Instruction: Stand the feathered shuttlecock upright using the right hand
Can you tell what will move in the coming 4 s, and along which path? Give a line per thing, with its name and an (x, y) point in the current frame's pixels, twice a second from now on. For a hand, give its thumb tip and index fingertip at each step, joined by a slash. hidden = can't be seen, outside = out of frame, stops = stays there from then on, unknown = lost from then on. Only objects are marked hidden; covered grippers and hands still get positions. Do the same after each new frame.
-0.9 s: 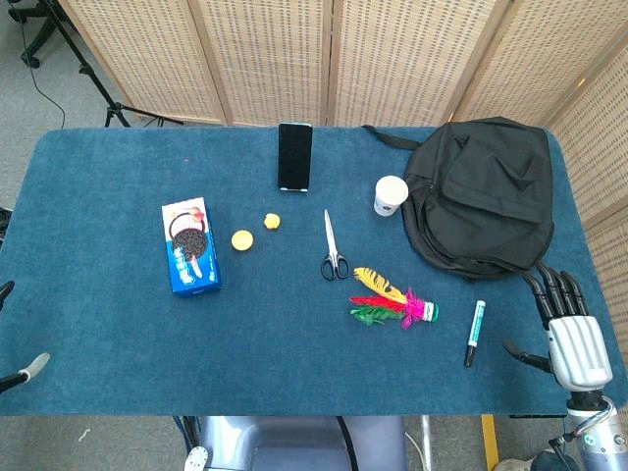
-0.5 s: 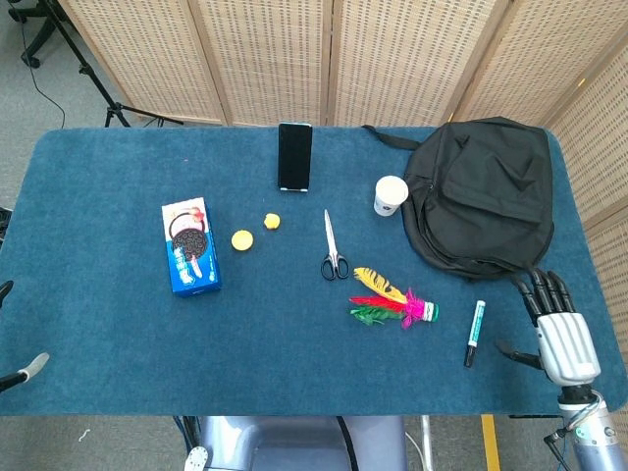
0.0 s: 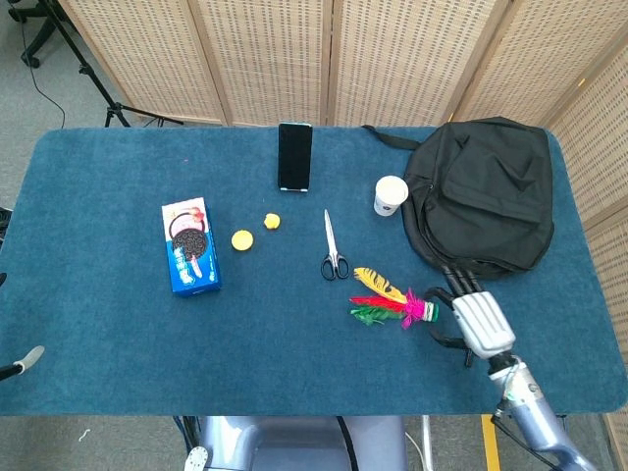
colorful feathered shuttlecock: (394, 302) (394, 302) (394, 302) (394, 302) (391, 302) (343, 303) (341, 305) (352, 307) (353, 307)
right robot hand: (432, 333)/(426, 294) (387, 327)/(380, 294) (366, 318)/(364, 291) (368, 308)/(368, 289) (366, 305)/(366, 288) (345, 300)/(344, 285) (351, 300)/(350, 285) (375, 324)/(360, 272) (412, 312)/(417, 238)

